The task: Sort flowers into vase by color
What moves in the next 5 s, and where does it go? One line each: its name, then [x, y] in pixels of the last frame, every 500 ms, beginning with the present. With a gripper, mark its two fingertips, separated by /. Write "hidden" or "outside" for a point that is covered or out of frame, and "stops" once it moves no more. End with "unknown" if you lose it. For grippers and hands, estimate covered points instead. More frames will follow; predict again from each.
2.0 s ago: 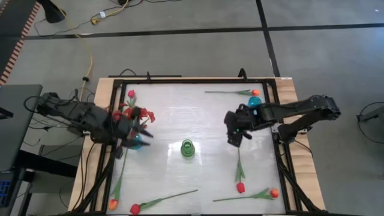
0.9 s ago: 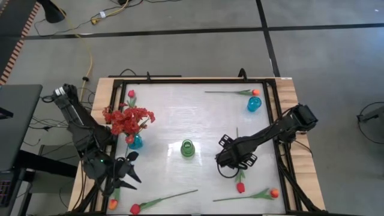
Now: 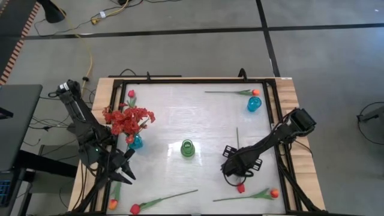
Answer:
red tulip: [239, 167] [239, 167] [233, 159] [227, 151] [220, 148] [214, 145] [208, 142] [199, 136] [194, 138] [189, 133] [190, 127]
robot's left gripper: [135, 180]/[133, 184] [137, 181]/[135, 183] [137, 181]/[137, 181] [133, 183]/[133, 183] [133, 188]/[133, 188] [136, 192]/[136, 192] [138, 191]/[138, 191] [135, 185]/[135, 185] [133, 182]/[133, 182] stops
robot's right gripper: [247, 159]/[236, 154] [243, 161]/[239, 160] [235, 162]/[234, 162] [222, 153]/[222, 152] [206, 146]/[206, 145] [203, 147]/[203, 146] [202, 144]/[201, 143] [193, 138]/[192, 137] [190, 142]/[190, 141] [187, 138]/[187, 138] [187, 134]/[187, 132]

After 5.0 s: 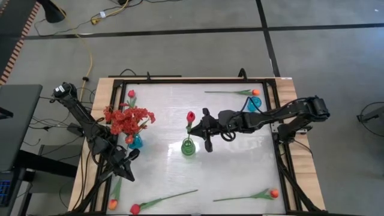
robot's left gripper: [134, 181]/[134, 181] [134, 181]/[134, 181] [134, 182]/[134, 182] [134, 182]/[134, 182] [131, 184]/[131, 184] [126, 188]/[126, 188] [124, 189]/[124, 189] [123, 189]/[123, 189] [123, 189]/[123, 189] [128, 185]/[128, 186] [132, 183]/[132, 183]
robot's right gripper: [187, 134]/[187, 132] [187, 134]/[187, 130] [195, 139]/[195, 128] [206, 149]/[204, 138] [207, 162]/[207, 150] [193, 179]/[193, 167] [180, 193]/[179, 181] [174, 201]/[172, 190] [180, 201]/[179, 193] [182, 198]/[182, 198] [187, 195]/[187, 195]

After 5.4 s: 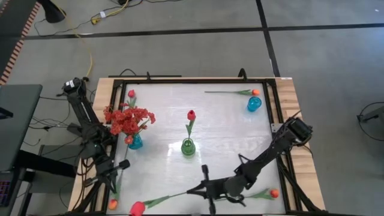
red tulip: [159, 201] [167, 163] [162, 144] [162, 138] [164, 134] [164, 131] [164, 134] [164, 136] [164, 141] [176, 137] [176, 137]
robot's left gripper: [116, 194]/[116, 194] [120, 191]/[120, 191] [120, 191]/[120, 191] [120, 191]/[120, 191] [121, 191]/[121, 191] stops
robot's right gripper: [187, 192]/[187, 192] [185, 159]/[185, 158] [178, 146]/[178, 146] [177, 140]/[177, 140] [179, 140]/[179, 140] [180, 139]/[180, 139] [180, 140]/[181, 139] [181, 142]/[182, 140] [181, 142]/[182, 140] [181, 143]/[182, 141] [184, 154]/[185, 152]

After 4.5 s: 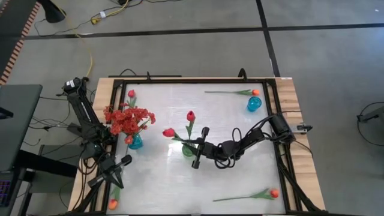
robot's left gripper: [123, 189]/[123, 189] [123, 189]/[123, 189] [126, 187]/[126, 187] [132, 182]/[132, 182] [145, 167]/[145, 167] [153, 154]/[153, 154] [147, 163]/[147, 163] [123, 163]/[123, 163] [141, 95]/[141, 95] [131, 61]/[131, 61] [134, 77]/[134, 77]
robot's right gripper: [181, 143]/[182, 141] [184, 154]/[185, 152] [214, 144]/[214, 142] [222, 107]/[223, 106] [243, 76]/[248, 71] [237, 75]/[242, 69] [230, 82]/[234, 76] [230, 82]/[234, 76] [227, 83]/[231, 78] [224, 87]/[227, 81] [222, 94]/[225, 87]

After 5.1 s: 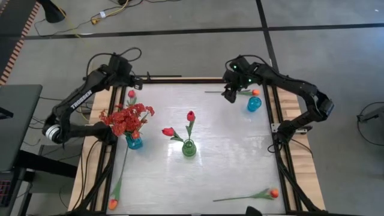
red tulip: [131, 105] [131, 105] [131, 105] hidden hidden hidden hidden [141, 92] [144, 72] [141, 52] [142, 58]
robot's left gripper: [134, 80]/[134, 80] [135, 91]/[135, 91] [135, 95]/[135, 95] [136, 102]/[136, 102] [130, 109]/[131, 109] [126, 111]/[132, 111] [129, 114]/[134, 115] [135, 110]/[135, 110] [146, 79]/[146, 79] [143, 50]/[143, 50] [151, 67]/[151, 67]
robot's right gripper: [221, 95]/[224, 88] [217, 100]/[221, 94] [211, 96]/[214, 90] [209, 100]/[211, 93] stops

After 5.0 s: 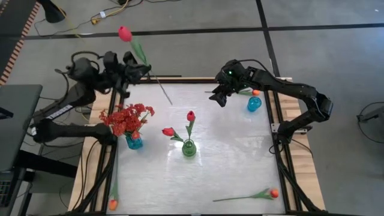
red tulip: [142, 58] [142, 100] [152, 142] [169, 156] [185, 143] [193, 136] [196, 133] [199, 135] stops
robot's left gripper: [151, 67]/[151, 67] [149, 111]/[149, 111] [154, 153]/[154, 153] [169, 162]/[169, 162] [186, 149]/[186, 149] [193, 140]/[193, 140] [194, 137]/[194, 137] stops
robot's right gripper: [209, 99]/[212, 93] [209, 99]/[211, 93] [207, 105]/[209, 99] [206, 118]/[209, 112] [211, 123]/[212, 115] [211, 123]/[212, 116] [211, 123]/[212, 116] [210, 123]/[211, 116] [210, 129]/[211, 121] [215, 136]/[215, 129] [216, 145]/[216, 137]

